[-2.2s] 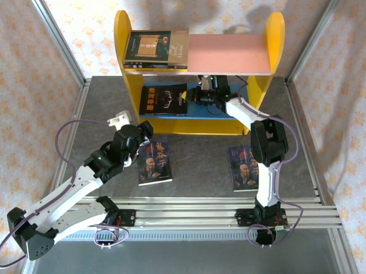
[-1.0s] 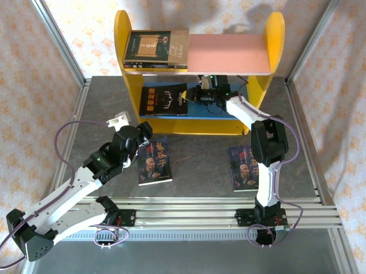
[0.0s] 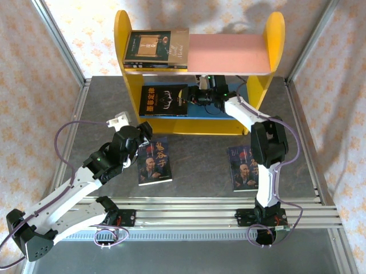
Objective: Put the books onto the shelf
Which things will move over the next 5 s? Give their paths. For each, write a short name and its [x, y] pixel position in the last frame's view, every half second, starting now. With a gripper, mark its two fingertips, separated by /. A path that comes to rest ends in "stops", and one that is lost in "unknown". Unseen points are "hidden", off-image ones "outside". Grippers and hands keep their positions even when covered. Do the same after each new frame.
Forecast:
dark blue portrait book: [154, 161] [154, 161] [154, 161] [158, 158] [163, 156] [166, 156] [166, 156] [165, 156] [161, 155] stops
robot's left gripper: [135, 129]/[146, 124] [133, 143]/[144, 139] [131, 163]/[142, 158] [139, 164]/[149, 160] [150, 159]/[158, 156] [148, 158]/[159, 155] [142, 166]/[153, 162] [143, 165]/[154, 161] [144, 165]/[154, 161] [144, 164]/[155, 161] [144, 159]/[155, 156]
robot's right gripper: [180, 96]/[185, 98] [190, 104]/[198, 106] [185, 138]/[194, 139] [173, 155]/[182, 156] [175, 157]/[184, 157] [175, 157]/[184, 157] [175, 157]/[183, 157] [177, 157]/[183, 158] [174, 157]/[176, 157] [174, 157]/[174, 157] [172, 157]/[172, 157]

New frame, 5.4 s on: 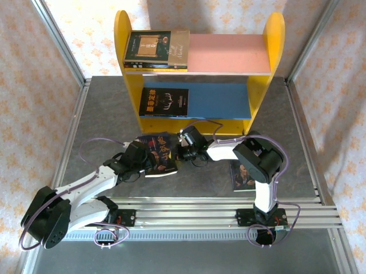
dark blue portrait book: [158, 155] [158, 154] [158, 154] [161, 154] [163, 154] [165, 153] [165, 153] [166, 153] [167, 153] [170, 152] [173, 132]
robot's left gripper: [144, 162]/[153, 159] [145, 162]/[152, 159] [145, 161]/[153, 158] [148, 158]/[156, 155] [152, 155]/[159, 152] [154, 152]/[159, 151] [154, 152]/[158, 151] [155, 152]/[157, 151] [155, 151]/[157, 151] [165, 153]/[167, 153] [162, 129]/[164, 128]
robot's right gripper: [171, 156]/[172, 157] [172, 157]/[172, 157] [173, 157]/[173, 157] [175, 159]/[175, 159] [177, 160]/[177, 160] [175, 160]/[179, 160] [174, 160]/[179, 159] [174, 159]/[179, 159] [174, 159]/[179, 159] [185, 143]/[190, 143] [200, 130]/[208, 131]

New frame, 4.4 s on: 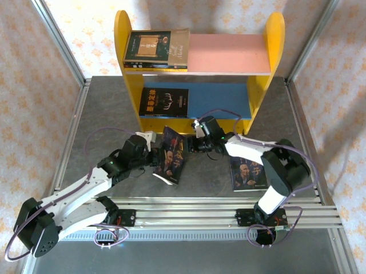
dark blue portrait book: [170, 156] [173, 135] [175, 121] [178, 108] [181, 95] [177, 98] [176, 99] [183, 99] [189, 98] [186, 97] [178, 101]
robot's left gripper: [163, 153]/[165, 153] [163, 135]/[165, 135] [163, 113]/[165, 112] [168, 100]/[169, 99] [174, 97]/[175, 96] [175, 102]/[176, 101] [173, 103]/[174, 102] [171, 105]/[173, 103] [160, 108]/[165, 104] [148, 109]/[158, 105] [144, 119]/[155, 117]
robot's right gripper: [183, 147]/[188, 147] [198, 132]/[205, 132] [202, 117]/[211, 123] [201, 112]/[207, 123] [195, 113]/[198, 126] [191, 112]/[192, 123] [192, 112]/[192, 117] [200, 109]/[200, 111] [210, 101]/[210, 102] [205, 96]/[205, 96] [199, 99]/[200, 99]

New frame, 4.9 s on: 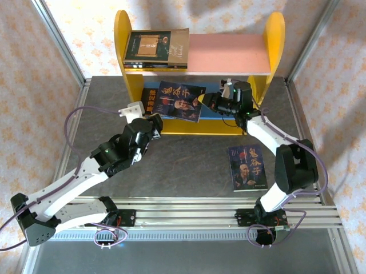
dark blue portrait book: [179, 101] [174, 101] [170, 100] [166, 99] [164, 99] stops
robot's left gripper: [145, 118]/[156, 115] [140, 122]/[151, 119] [139, 123]/[150, 120] [138, 123]/[149, 120] [138, 123]/[149, 120] [138, 123]/[149, 120] [137, 125]/[148, 122] [136, 126]/[147, 123] [122, 131]/[134, 127] [112, 135]/[125, 129] [118, 148]/[130, 143]
robot's right gripper: [200, 99]/[201, 99] [196, 99]/[197, 99] [191, 93]/[191, 94] [186, 92]/[187, 93] [184, 94]/[185, 94] [184, 94]/[184, 94] [184, 95]/[185, 95] [183, 95]/[185, 97] [187, 91]/[192, 94] [194, 99]/[200, 101] [206, 121]/[214, 122]

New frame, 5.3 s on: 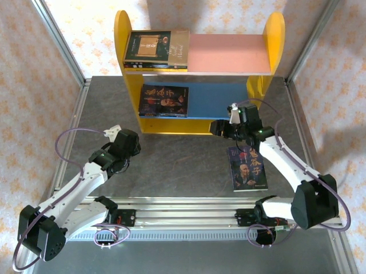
dark blue portrait book: [248, 168] [248, 168] [248, 168] [248, 168] [248, 168] [239, 166] [224, 162] [209, 159] [209, 159] [198, 160] [189, 160]
robot's left gripper: [121, 148]/[133, 142] [125, 148]/[136, 143] [128, 145]/[139, 140] [129, 144]/[140, 139] [129, 144]/[140, 139] [128, 144]/[139, 139] [132, 144]/[142, 140] [135, 145]/[145, 141] stops
robot's right gripper: [211, 128]/[220, 130] [221, 146]/[232, 150] [229, 149]/[243, 153] [229, 152]/[243, 155] [227, 155]/[241, 158] [219, 158]/[231, 161] [187, 150]/[198, 153] [199, 144]/[212, 146] [212, 151]/[226, 152] [204, 156]/[217, 157] [191, 158]/[204, 157]

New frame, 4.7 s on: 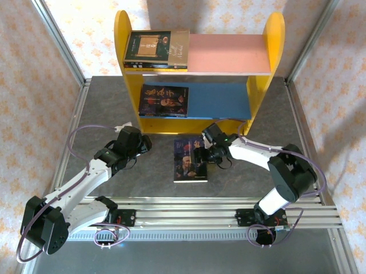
dark blue portrait book: [190, 160] [188, 160] [188, 160] [174, 162] [172, 162] [170, 162] stops
robot's left gripper: [137, 144]/[147, 140] [139, 146]/[148, 142] [153, 153]/[162, 150] [153, 154]/[163, 151] [152, 155]/[161, 152] [151, 157]/[161, 154] [149, 161]/[159, 158] [149, 162]/[160, 160] [151, 162]/[161, 160] [152, 158]/[162, 156] [153, 159]/[160, 157]
robot's right gripper: [194, 160]/[207, 160] [192, 157]/[205, 157] [192, 158]/[204, 159] [177, 160]/[190, 159] [179, 161]/[190, 160] [179, 159]/[184, 159] [178, 159]/[182, 158] [178, 158]/[180, 158] stops

